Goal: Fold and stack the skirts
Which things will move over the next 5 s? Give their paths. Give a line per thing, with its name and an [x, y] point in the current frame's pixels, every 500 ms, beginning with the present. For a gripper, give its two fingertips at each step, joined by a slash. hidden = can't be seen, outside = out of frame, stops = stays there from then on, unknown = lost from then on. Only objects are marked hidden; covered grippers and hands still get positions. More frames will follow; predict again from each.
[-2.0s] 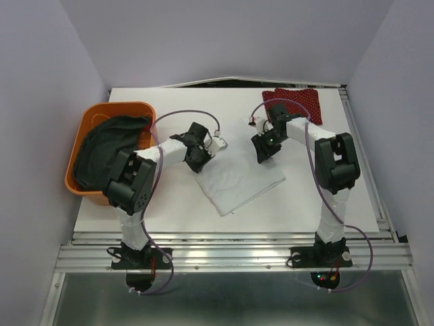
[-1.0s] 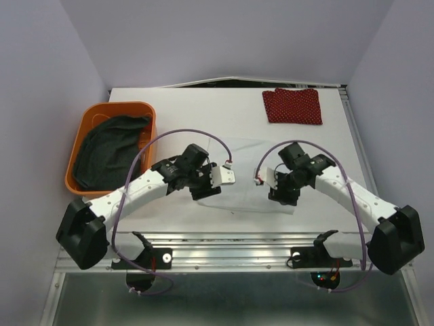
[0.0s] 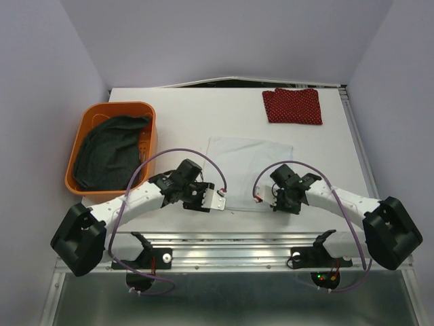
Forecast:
white skirt: [247, 175] [247, 174] [246, 174] [241, 184] [239, 183] [237, 178] [234, 174] [234, 173] stops
robot's left gripper: [204, 193]/[202, 205] [205, 201]/[203, 208] [202, 203]/[202, 203] [198, 199]/[198, 199] [199, 167]/[199, 167] [198, 155]/[198, 155] [197, 152]/[197, 152] [191, 140]/[196, 149] [196, 169]/[200, 172] [209, 142]/[212, 144] [201, 131]/[208, 139]
robot's right gripper: [289, 210]/[289, 210] [287, 208]/[287, 208] [287, 207]/[287, 207] [286, 208]/[286, 208] [290, 193]/[290, 193] [284, 172]/[284, 172] [278, 164]/[278, 164] [275, 153]/[277, 143] [267, 161]/[269, 157] [268, 193]/[269, 191] [263, 180]/[264, 179]

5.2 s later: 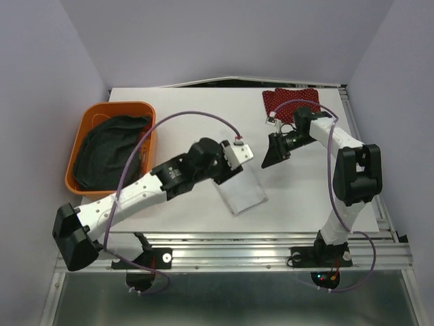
white skirt: [231, 171] [231, 171] [231, 171] [232, 173] [234, 176] [241, 187] [241, 191] [237, 191] [235, 192] [233, 194] [231, 195]
robot's left gripper: [225, 157]/[232, 169] [244, 204]/[247, 216] [251, 206]/[253, 215] [249, 205]/[249, 205] [251, 212]/[251, 212] [259, 216]/[259, 216] [248, 181]/[248, 181] [231, 174]/[231, 174] [229, 178]/[229, 178] [229, 178]/[229, 178] [225, 172]/[225, 172]
robot's right gripper: [261, 168]/[264, 167] [244, 179]/[246, 179] [245, 183]/[247, 183] [246, 186]/[248, 185] [241, 162]/[244, 160] [236, 161]/[240, 158] [236, 173]/[236, 172] [237, 175]/[238, 174] [231, 154]/[233, 152] [227, 169]/[228, 168] [228, 176]/[228, 176]

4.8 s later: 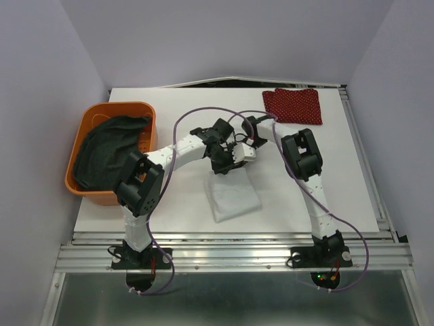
white skirt: [232, 195] [228, 195] [227, 196] [227, 196] [227, 195] [227, 190] [227, 190] [227, 190] [227, 189] stops
robot's left gripper: [227, 173]/[227, 173] [223, 175]/[223, 175] [218, 151]/[225, 169] [216, 177]/[225, 185] [218, 186]/[222, 187] [220, 182]/[223, 182] stops
robot's right gripper: [228, 176]/[228, 175] [228, 175]/[228, 175] [234, 150]/[239, 147] [248, 174]/[259, 176] [241, 185]/[254, 192] [238, 192]/[248, 201] [246, 200]/[261, 211] [233, 194]/[243, 208] [233, 187]/[243, 201] [233, 179]/[244, 189] [235, 183]/[249, 187]

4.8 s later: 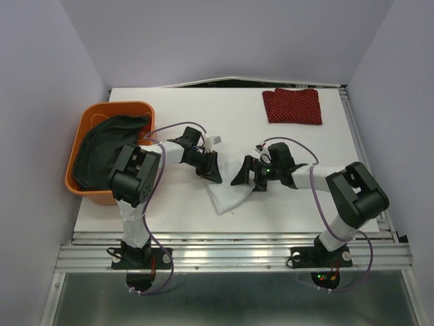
white skirt: [229, 186] [229, 187] [229, 187] [237, 167] [254, 133] [261, 108] [274, 102] [282, 103] stops
robot's left gripper: [220, 182]/[222, 182] [220, 181]/[221, 181] [220, 181]/[221, 181] [205, 156]/[217, 160] [185, 121]/[204, 133] [185, 130]/[204, 142] [186, 131]/[204, 144] [186, 132]/[204, 144] [186, 133]/[204, 145] [184, 135]/[202, 145] [177, 131]/[196, 140]
robot's right gripper: [233, 183]/[246, 188] [237, 177]/[249, 181] [236, 187]/[241, 188] [245, 173]/[245, 173] [262, 128]/[262, 128] [267, 106]/[267, 106] [283, 92]/[283, 92] [291, 100]/[291, 100] [290, 109]/[303, 105] [295, 95]/[313, 90] [297, 75]/[313, 76]

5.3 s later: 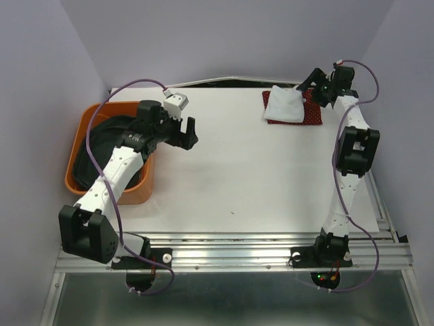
dark grey dotted skirt: [108, 153] [108, 153] [108, 153] [108, 153] [108, 153] [108, 153] [108, 153] [108, 153] [108, 152] [104, 129] [164, 88]
robot's left gripper: [179, 131]/[197, 139] [180, 132]/[198, 139] [180, 133]/[198, 140] [180, 134]/[199, 141] [182, 136]/[200, 143] [163, 115]/[184, 121] [97, 98]/[121, 106] [97, 118]/[115, 129] [108, 130]/[112, 132] [93, 63]/[93, 63] [132, 12]/[132, 12]
robot's right gripper: [297, 88]/[310, 99] [293, 96]/[303, 109] [292, 93]/[300, 106] [292, 85]/[299, 92] [297, 90]/[305, 92] [298, 82]/[315, 83] [309, 68]/[332, 56] [294, 129]/[309, 121] [293, 129]/[307, 122] [295, 124]/[310, 116] [295, 122]/[311, 115]

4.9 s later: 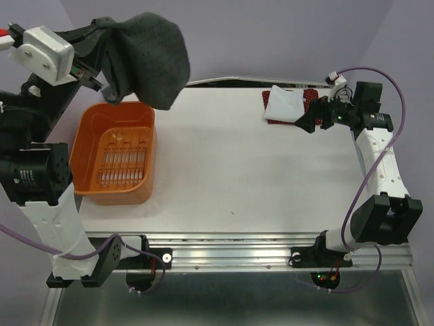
dark grey dotted skirt: [144, 60] [219, 163] [227, 197] [227, 199] [223, 188] [220, 179] [219, 175] [217, 171] [227, 160] [231, 155] [227, 161]
robot's left gripper: [116, 17]/[116, 17] [197, 82]/[198, 84] [180, 108]/[191, 115] [199, 185]/[207, 193] [208, 168]/[215, 173] [209, 134]/[217, 141] [187, 119]/[201, 126] [186, 166]/[199, 170] [197, 167]/[210, 173] [208, 151]/[221, 159] [218, 129]/[224, 152]
robot's right gripper: [295, 122]/[311, 114] [296, 124]/[312, 116] [284, 164]/[296, 155] [277, 201]/[280, 183] [270, 200]/[267, 183] [264, 192]/[263, 177] [257, 191]/[257, 177] [258, 178]/[258, 178] [255, 128]/[255, 128] [248, 127]/[248, 127] [233, 140]/[233, 140]

